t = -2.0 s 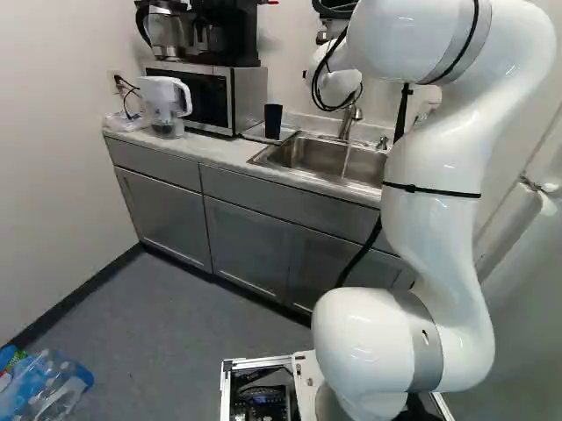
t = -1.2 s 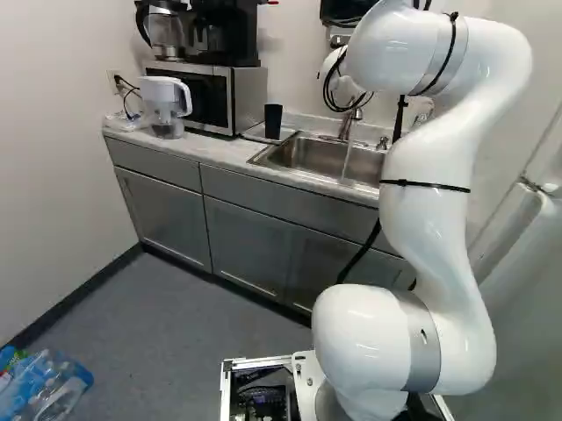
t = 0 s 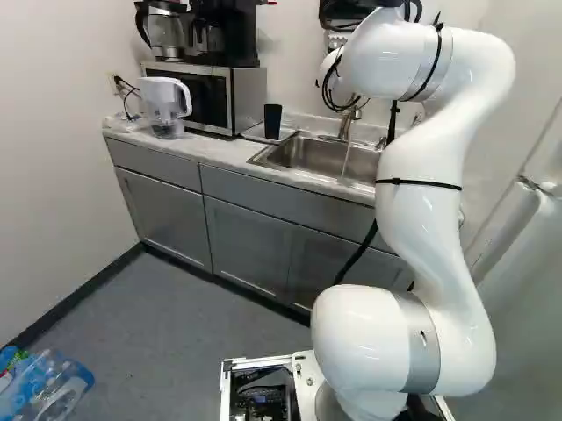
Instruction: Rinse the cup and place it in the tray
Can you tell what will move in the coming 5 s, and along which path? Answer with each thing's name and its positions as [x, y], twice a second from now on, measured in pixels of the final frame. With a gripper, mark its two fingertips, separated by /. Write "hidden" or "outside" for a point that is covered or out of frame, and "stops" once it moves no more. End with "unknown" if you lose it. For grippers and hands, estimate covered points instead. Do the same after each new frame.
robot gripper: [323, 89]/[362, 96] [324, 91]/[362, 98] [325, 93]/[363, 100] [326, 96]/[365, 105] [327, 102]/[368, 111] [331, 113]/[372, 122] [333, 133]/[374, 141] [332, 145]/[374, 151] stops

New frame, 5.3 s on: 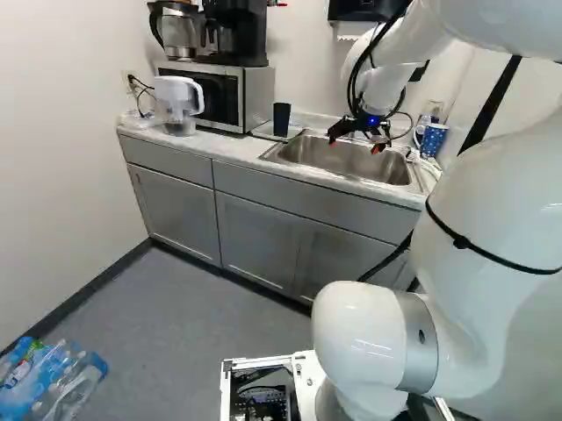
metal faucet handle: hidden [347, 100] [340, 97] [328, 93] [318, 91] [313, 90] [307, 89] stops
robot gripper: [332, 147]/[373, 153] [332, 148]/[373, 153] [332, 148]/[373, 153] [332, 149]/[373, 153] [332, 149]/[373, 153] [332, 149]/[373, 153] [332, 149]/[373, 153] [332, 149]/[373, 154] [330, 151]/[372, 155] [326, 154]/[367, 159] [320, 160]/[361, 166]

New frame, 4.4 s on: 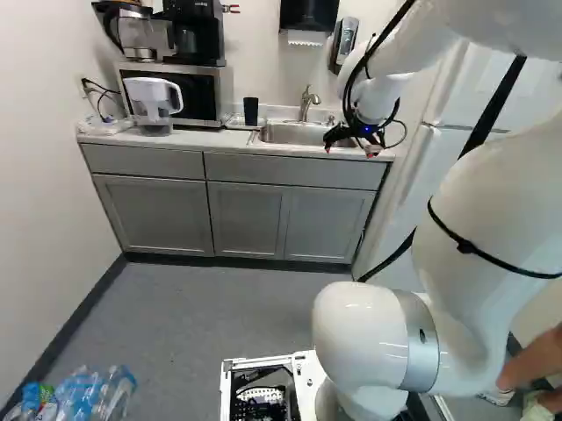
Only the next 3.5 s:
robot gripper: [328, 153]/[369, 158] [321, 159]/[362, 164] [313, 167]/[354, 174] [304, 176]/[346, 185] [296, 186]/[339, 195] [291, 193]/[334, 203] [290, 196]/[333, 207] [288, 199]/[331, 210]

